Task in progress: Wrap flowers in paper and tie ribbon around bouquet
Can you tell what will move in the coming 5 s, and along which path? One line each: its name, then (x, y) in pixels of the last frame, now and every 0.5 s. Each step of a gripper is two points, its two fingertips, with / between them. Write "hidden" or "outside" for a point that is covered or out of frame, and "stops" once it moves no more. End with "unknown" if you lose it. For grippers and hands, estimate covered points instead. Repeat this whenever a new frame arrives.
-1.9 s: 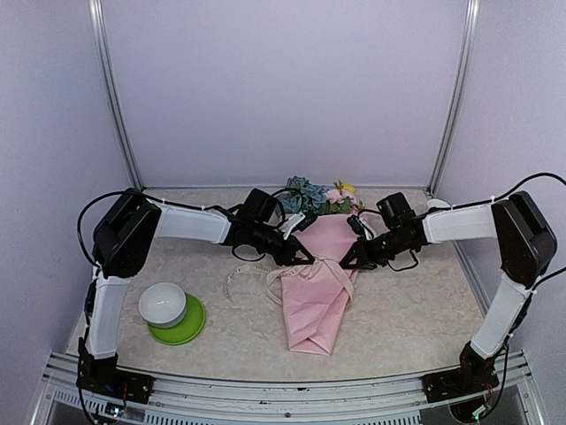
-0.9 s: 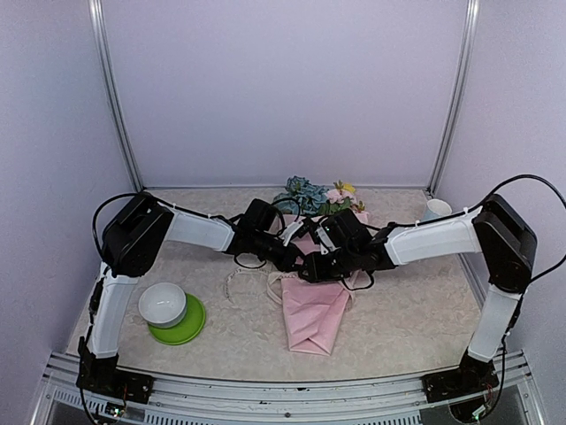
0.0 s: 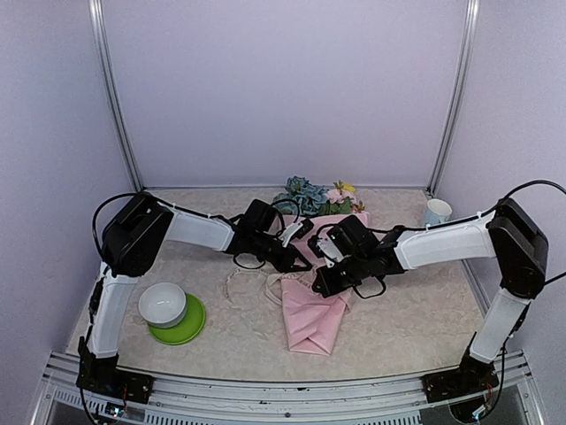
cream printed ribbon: (299, 281) (297, 281) (297, 281) (297, 281) (297, 281) (300, 280) (303, 281) (304, 280) (305, 279) (307, 275) (314, 270)
robot's left gripper: (309, 267)/(309, 268) (311, 272)/(311, 272) (311, 271)/(311, 271) (311, 271)/(311, 271) (311, 271)/(311, 271) (313, 270)/(317, 275) (288, 240)/(302, 252) (235, 274)/(253, 284) (250, 280)/(250, 280) stops
robot's right gripper: (314, 290)/(314, 290) (350, 299)/(358, 298) (318, 271)/(329, 267) (318, 289)/(327, 283) (332, 280)/(332, 280) (360, 277)/(360, 277) (360, 296)/(360, 296) (359, 293)/(359, 293) (357, 289)/(358, 289) (340, 247)/(340, 247) (343, 212)/(343, 212)

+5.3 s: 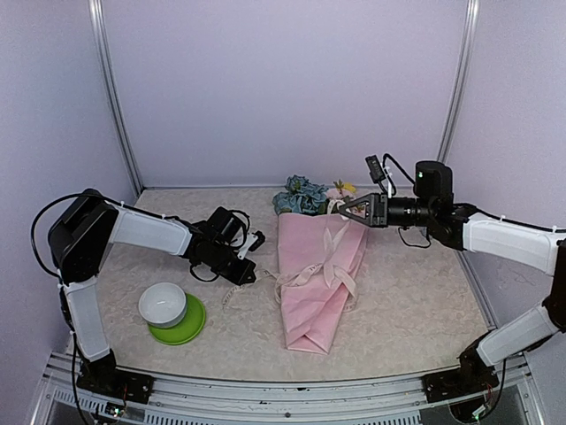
pink paper flower bouquet: (320, 256) (319, 226) (316, 237) (315, 240) (315, 242) (317, 244) (317, 244) (318, 227) (320, 232) (321, 242) (321, 243)
cream printed ribbon: (318, 267) (328, 247) (305, 279) (303, 282) (299, 284) (297, 285) (322, 290) (299, 255) (304, 260) (320, 278) (334, 289)
robot's left gripper: (253, 280)/(253, 280) (176, 233)/(176, 233) (155, 254)/(155, 254) (150, 256)/(150, 256) (164, 239)/(165, 239) (250, 194)/(250, 194) (198, 187)/(198, 187) (148, 223)/(148, 223) (188, 237)/(188, 237) (298, 228)/(298, 228) (320, 254)/(320, 254)
robot's right gripper: (341, 209)/(341, 209) (462, 251)/(462, 251) (470, 297)/(470, 297) (471, 302)/(471, 302) (478, 277)/(478, 277) (420, 218)/(420, 218) (413, 209)/(413, 209) (482, 250)/(482, 250) (476, 238)/(476, 238) (380, 263)/(380, 263) (369, 291)/(400, 293)

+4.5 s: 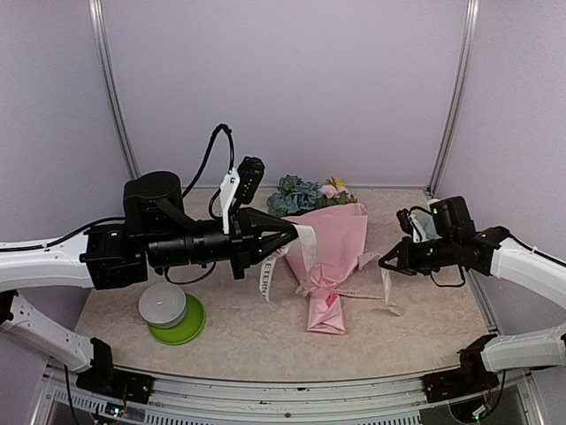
cream printed ribbon: (320, 278) (335, 289) (328, 290) (314, 284) (311, 282) (311, 282) (311, 282) (325, 288) (342, 297) (339, 300) (337, 303)
robot's left gripper: (298, 228)/(298, 228) (320, 254)/(320, 254) (299, 229)/(299, 229) (260, 180)/(260, 180) (261, 181)/(261, 181) (266, 190)/(266, 190) (265, 188)/(265, 188) (264, 187)/(264, 187) (286, 266)/(293, 309) (276, 287)/(282, 320) (302, 272)/(306, 286)
robot's right gripper: (380, 263)/(380, 263) (369, 291)/(400, 293) (313, 287)/(322, 253) (303, 286)/(307, 252) (302, 280)/(304, 262) (300, 271)/(299, 250) (295, 277)/(291, 263) (295, 274)/(295, 274) (309, 261)/(309, 261) (308, 256)/(308, 256) (307, 262)/(307, 262)

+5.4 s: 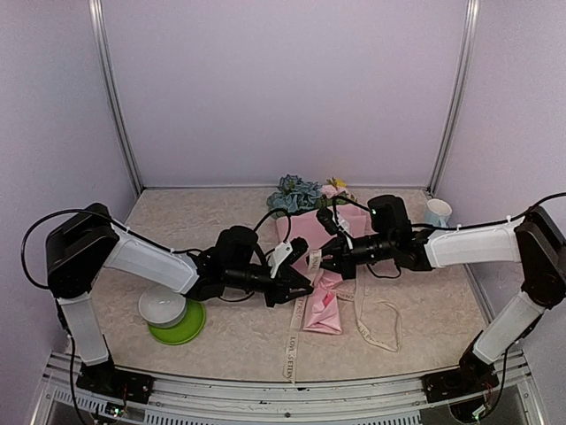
cream printed ribbon: (334, 305) (333, 305) (333, 305) (332, 306) (332, 307) (332, 309) (332, 312) (333, 313) (333, 313) (332, 311) (323, 299)
robot's left gripper: (309, 284)/(311, 290) (300, 278)/(304, 289) (308, 279)/(310, 285) (311, 295)/(311, 295) (302, 289)/(306, 301) (302, 259)/(306, 279) (306, 271)/(307, 283) (307, 275)/(307, 275) (305, 275)/(305, 275) (309, 276)/(309, 276) (308, 278)/(308, 278)
robot's right gripper: (308, 262)/(308, 262) (307, 263)/(307, 263) (307, 262)/(307, 262) (308, 263)/(309, 261) (308, 265)/(308, 265) (309, 273)/(309, 273) (309, 276)/(309, 276) (312, 278)/(313, 272) (351, 266)/(361, 263) (353, 322)/(366, 320) (361, 288)/(361, 287)

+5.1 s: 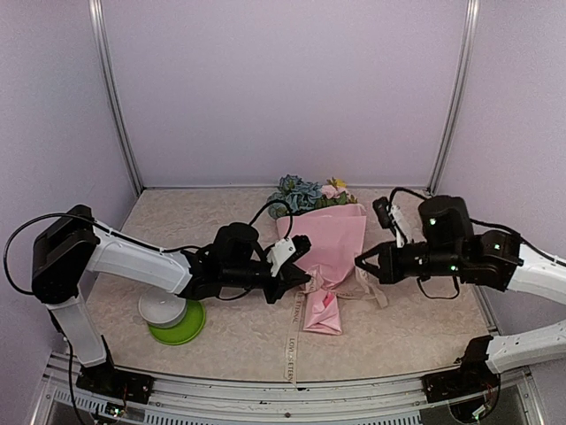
cream printed ribbon: (322, 297) (312, 263) (308, 274) (315, 294) (313, 295) (310, 296) (307, 298) (303, 300) (300, 302) (303, 312) (311, 327)
robot's left gripper: (308, 278)/(308, 279) (302, 294)/(302, 294) (303, 294)/(303, 294) (303, 295)/(303, 295) (301, 289)/(301, 289) (302, 288)/(302, 288) (301, 286)/(303, 291) (247, 267)/(264, 277) (247, 289)/(254, 295) (278, 322)/(278, 322) (375, 295)/(375, 295)
robot's right gripper: (356, 261)/(356, 261) (273, 178)/(273, 178) (234, 193)/(241, 191) (241, 202)/(271, 184) (306, 269)/(314, 252) (301, 289)/(304, 277) (303, 284)/(303, 284) (305, 282)/(305, 282) (305, 281)/(305, 281) (309, 262)/(309, 262) (313, 261)/(313, 261)

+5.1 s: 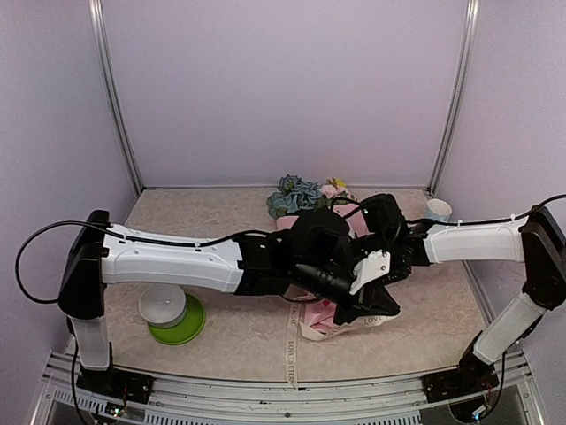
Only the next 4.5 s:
robot's left gripper: (397, 313)/(397, 313) (392, 324)/(390, 358) (316, 250)/(322, 277) (290, 261)/(299, 279) (295, 265)/(301, 277) (288, 277)/(291, 288) (295, 278)/(298, 287) (299, 284)/(299, 285) stops
robot's right gripper: (314, 261)/(314, 261) (314, 263)/(314, 263) (312, 265)/(312, 265) (293, 270)/(293, 270) (292, 269)/(292, 269) (289, 275)/(289, 275) (288, 275)/(288, 275) (288, 274)/(288, 274) (288, 276)/(290, 272) (310, 257)/(314, 253)

